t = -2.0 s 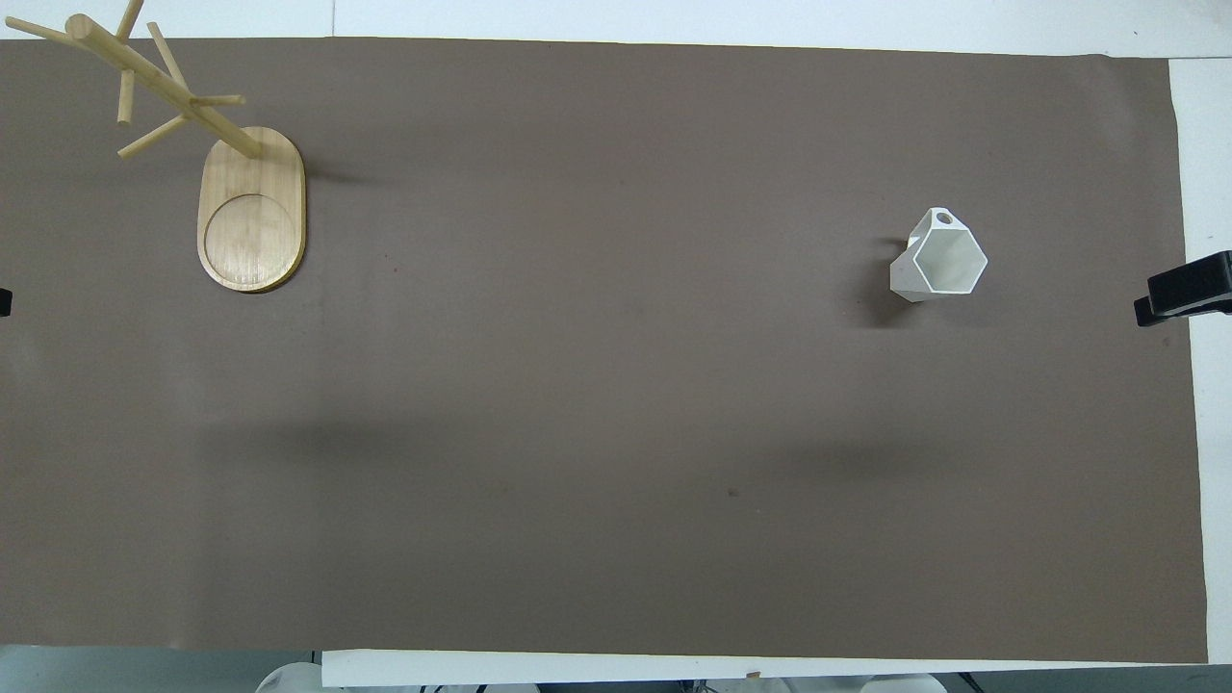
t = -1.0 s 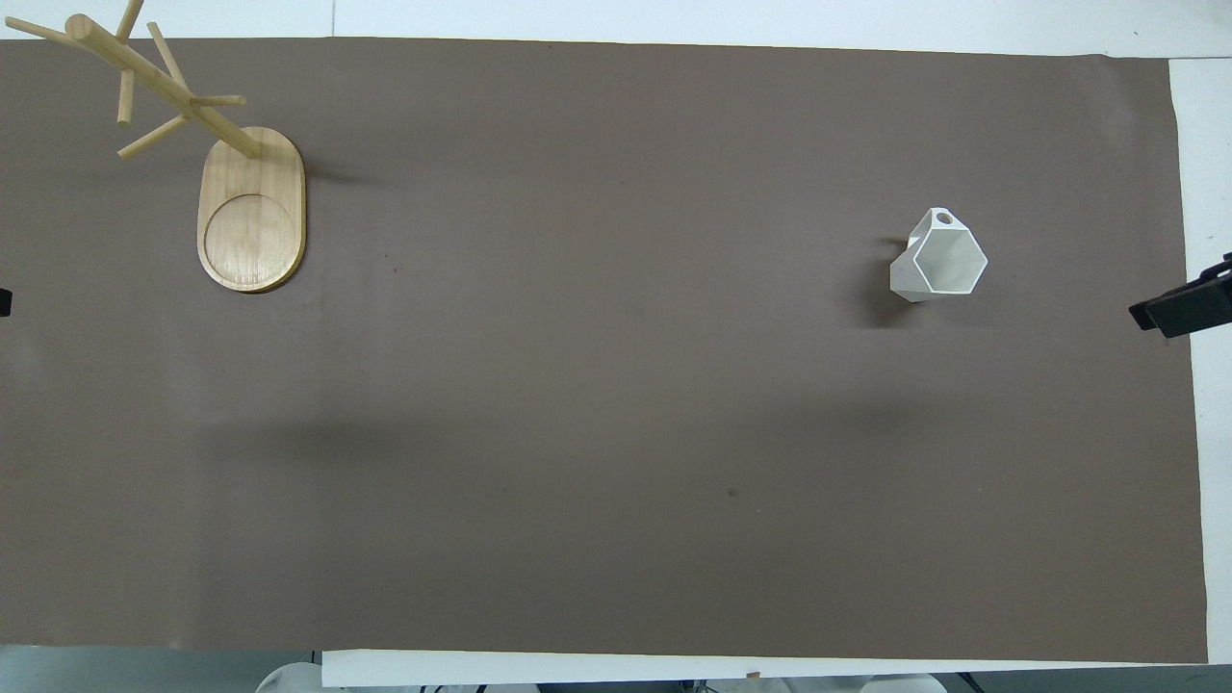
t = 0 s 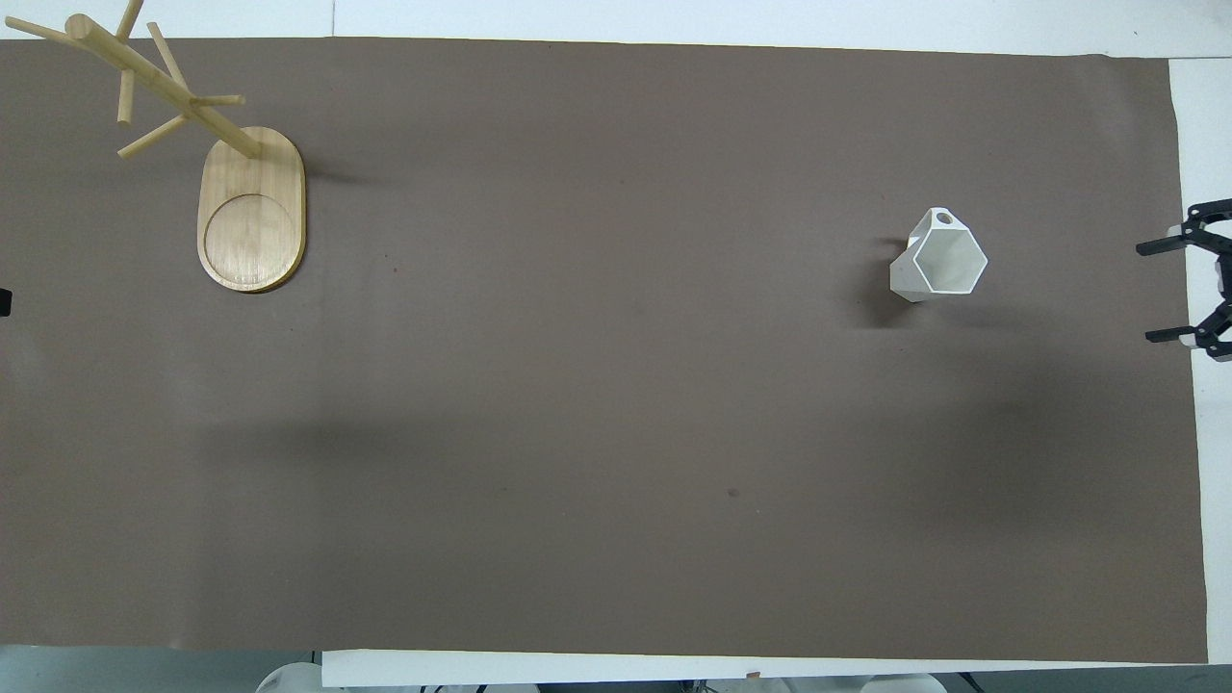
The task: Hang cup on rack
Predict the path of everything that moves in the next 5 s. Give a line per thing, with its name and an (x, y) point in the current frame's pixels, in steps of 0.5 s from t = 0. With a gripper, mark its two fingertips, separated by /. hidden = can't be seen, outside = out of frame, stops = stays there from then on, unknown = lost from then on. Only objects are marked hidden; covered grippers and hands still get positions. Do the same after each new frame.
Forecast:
white hexagonal cup: (939, 258) (939, 258) (939, 258) (939, 258) (939, 258) (933, 261) (928, 264) (927, 264) (924, 264) (914, 266) (855, 208)
robot's left gripper: outside outside outside outside outside outside (10, 284)/outside (12, 283)/outside (10, 274)/outside (14, 276)/outside (144, 256)/(33, 262)
robot's right gripper: (1138, 252)/(1147, 332) (1020, 250)/(1031, 323) (989, 241)/(998, 309) (964, 247)/(974, 313) (957, 242)/(966, 308) (932, 248)/(942, 315) (924, 244)/(933, 311) (908, 237)/(917, 305) (890, 249)/(900, 316) (874, 256)/(883, 309) (816, 193)/(822, 250)

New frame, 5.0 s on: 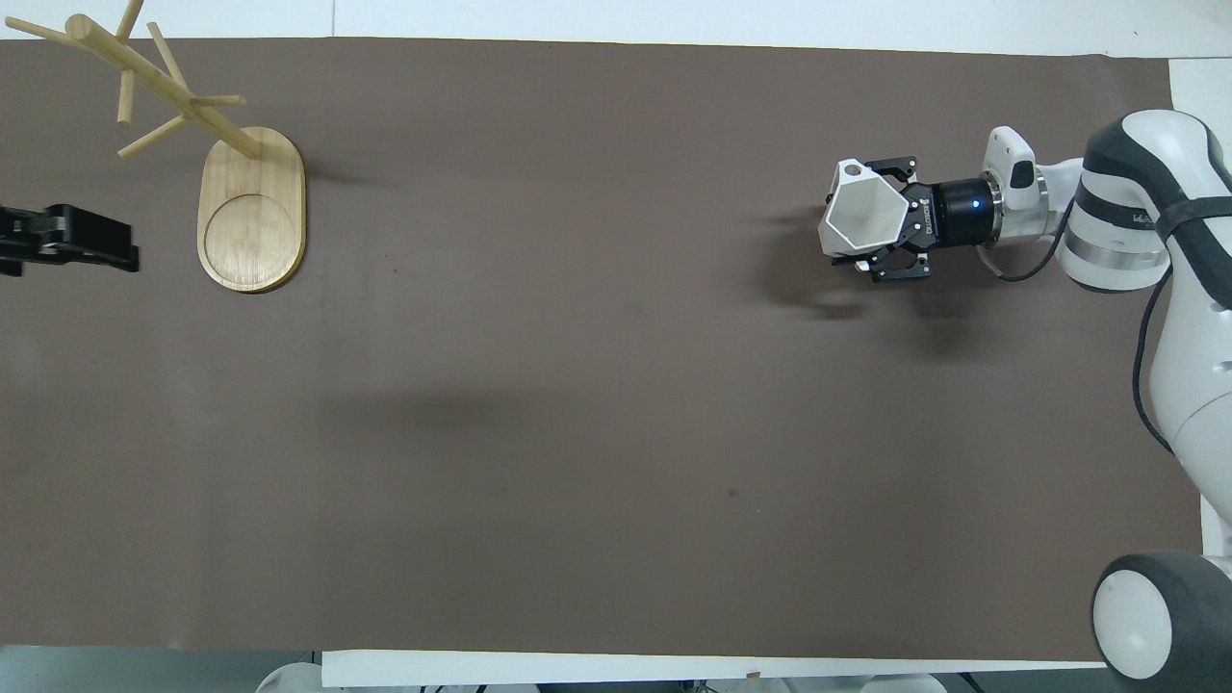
white hexagonal cup: (862, 212) (742, 162) (607, 170) (557, 183) (563, 179) (565, 179) (563, 182) (554, 172) (412, 125) (356, 131) (323, 122)
robot's left gripper: (123, 258)/(13, 263) (383, 217)/(286, 243) (509, 149)/(428, 185) (539, 146)/(459, 189) (545, 154)/(471, 197) (535, 193)/(499, 214) (525, 201)/(522, 203) (520, 189)/(517, 191) (381, 134)/(378, 136) (314, 160)/(312, 162) (303, 154)/(302, 156)
robot's right gripper: (822, 200)/(828, 256) (708, 151)/(705, 207) (582, 156)/(572, 214) (549, 167)/(536, 225) (552, 166)/(539, 224) (553, 166)/(539, 224) (547, 170)/(534, 228) (584, 145)/(566, 217) (756, 127)/(747, 199) (922, 128)/(912, 199) (1106, 136)/(1057, 206)

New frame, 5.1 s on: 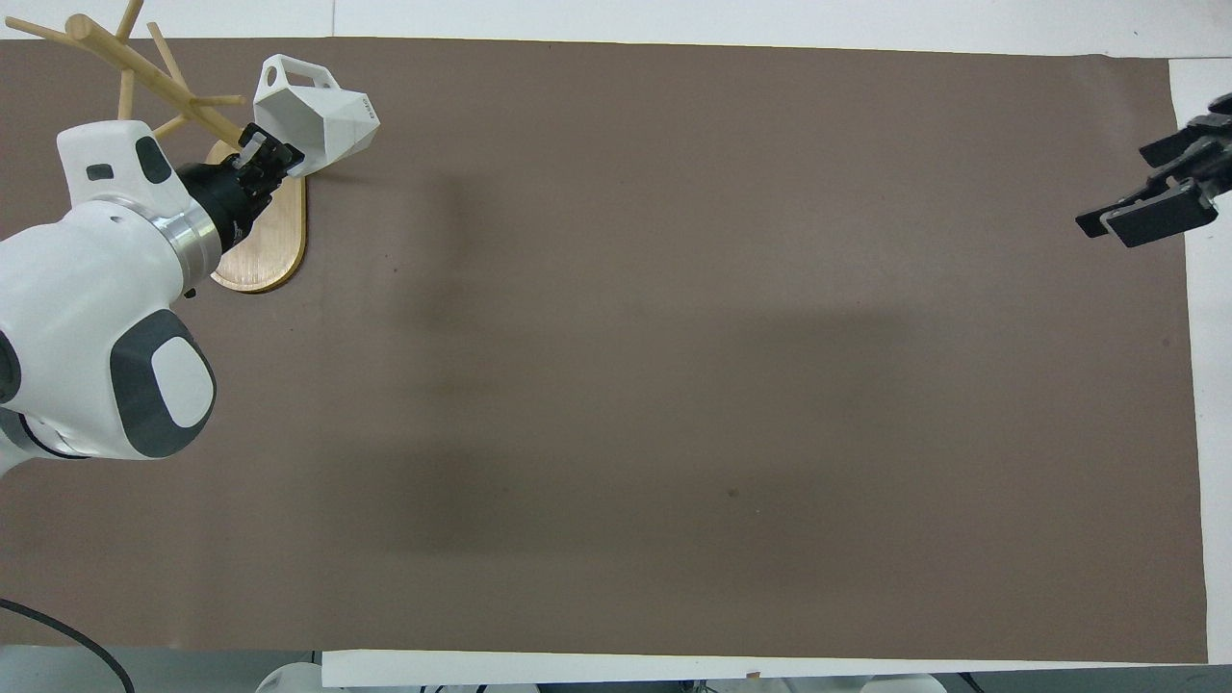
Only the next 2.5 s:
white hexagonal cup: (316, 117) (291, 128) (263, 139) (252, 136) (244, 123) (244, 127)
robot's left gripper: (292, 151)/(291, 154) (264, 157)/(262, 159) (236, 169)/(234, 172) (225, 170)/(218, 180) (179, 176)/(125, 225) (72, 237)/outside
robot's right gripper: (1145, 157)/(1084, 221) outside/(1170, 296) outside/(1125, 331) stops

